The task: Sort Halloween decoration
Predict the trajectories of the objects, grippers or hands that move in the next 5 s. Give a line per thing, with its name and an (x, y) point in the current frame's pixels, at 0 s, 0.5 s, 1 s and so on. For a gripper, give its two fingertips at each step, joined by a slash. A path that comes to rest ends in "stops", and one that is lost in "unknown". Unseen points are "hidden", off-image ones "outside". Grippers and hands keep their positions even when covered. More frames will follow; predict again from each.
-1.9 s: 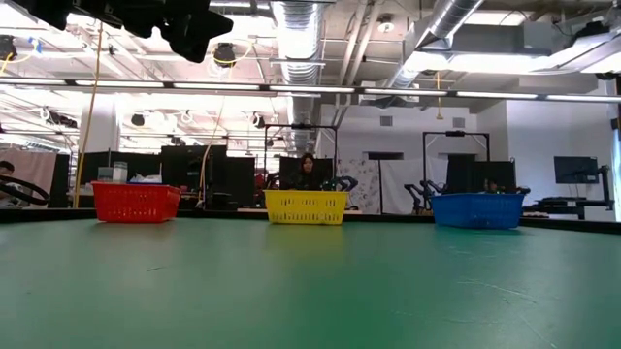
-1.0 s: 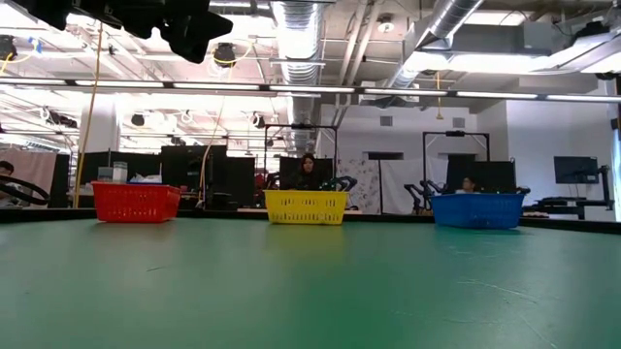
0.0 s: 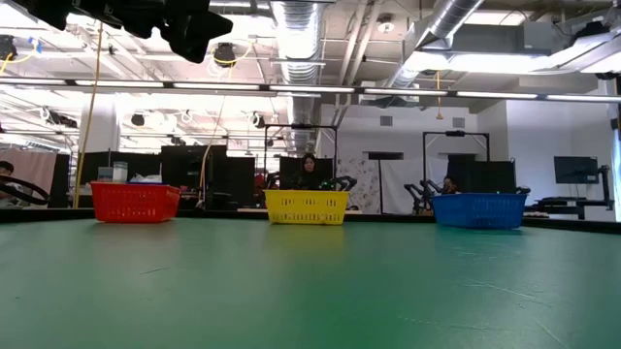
robot's left gripper: (229, 23)/(209, 5) (229, 23)/(209, 5) (229, 23)/(209, 5) (229, 23)/(209, 5) (230, 22)/(210, 3) (226, 34)/(205, 17) (222, 37)/(199, 23) outside (178, 24)/(168, 17) (170, 77)/(166, 72) (170, 108)/(168, 103)
robot's right gripper: outside outside outside outside outside (451, 138)/(455, 134) (476, 183)/(483, 178) (441, 160)/(454, 156) (415, 71)/(419, 84) (437, 110)/(436, 114) (448, 134)/(447, 136)

